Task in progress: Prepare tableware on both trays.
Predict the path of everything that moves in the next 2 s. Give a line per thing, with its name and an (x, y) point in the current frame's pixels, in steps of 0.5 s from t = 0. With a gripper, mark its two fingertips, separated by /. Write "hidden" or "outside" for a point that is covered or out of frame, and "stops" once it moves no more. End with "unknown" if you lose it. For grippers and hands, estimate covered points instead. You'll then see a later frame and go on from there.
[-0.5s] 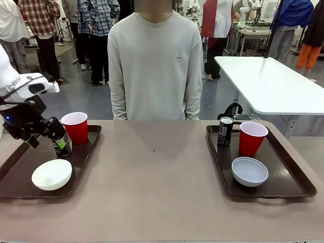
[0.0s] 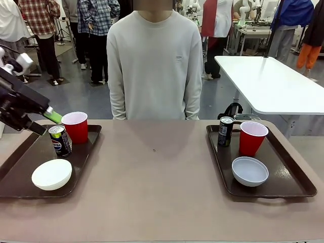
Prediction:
robot's left gripper: (59, 120)/(46, 132) (19, 122)/(9, 143) (3, 137)/outside stops

